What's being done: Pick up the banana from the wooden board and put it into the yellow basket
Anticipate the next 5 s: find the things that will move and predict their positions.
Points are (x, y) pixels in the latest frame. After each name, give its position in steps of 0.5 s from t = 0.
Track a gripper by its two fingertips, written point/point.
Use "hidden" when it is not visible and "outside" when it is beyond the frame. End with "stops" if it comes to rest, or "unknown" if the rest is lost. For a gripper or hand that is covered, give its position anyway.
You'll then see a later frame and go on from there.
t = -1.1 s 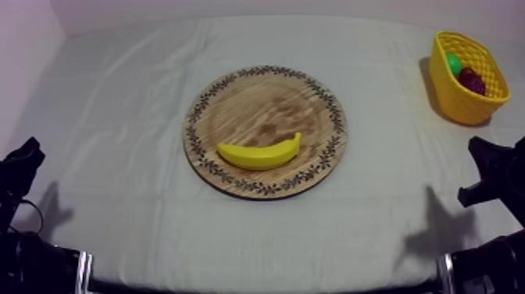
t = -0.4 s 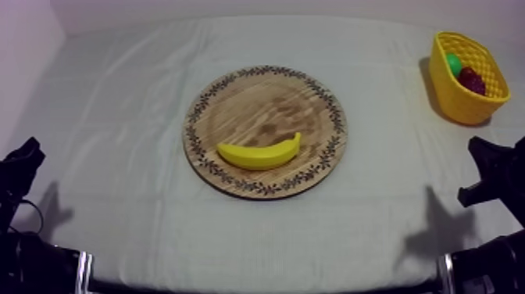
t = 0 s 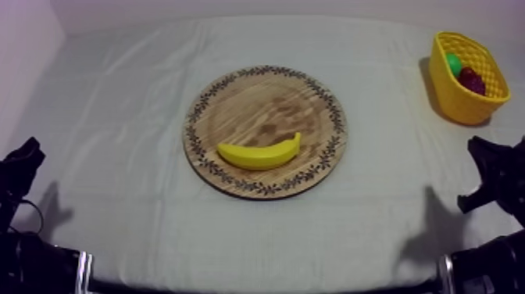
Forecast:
yellow banana: (259, 154) (259, 154) (259, 154) (259, 154) (259, 154) (259, 154) (259, 154) (259, 154) (269, 120) (285, 63) (405, 2)
robot's right gripper: (465, 143)/(468, 142) (465, 136)/(465, 135) (469, 68)/(470, 68) (384, 14)/(384, 14) (288, 55)/(289, 54) (264, 114)/(280, 71) (256, 159)/(272, 112) (251, 169)/(267, 132) (259, 168)/(265, 149) (276, 82)/(287, 65) outside

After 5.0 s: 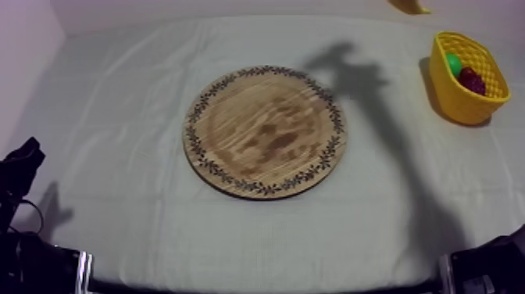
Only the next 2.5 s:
yellow banana: (405, 2) (477, 38) hidden hidden hidden hidden
robot's right gripper: outside (450, 29)/(467, 31) (460, 21)/(488, 27) outside (493, 57)/(494, 57) (461, 145)/(462, 145)

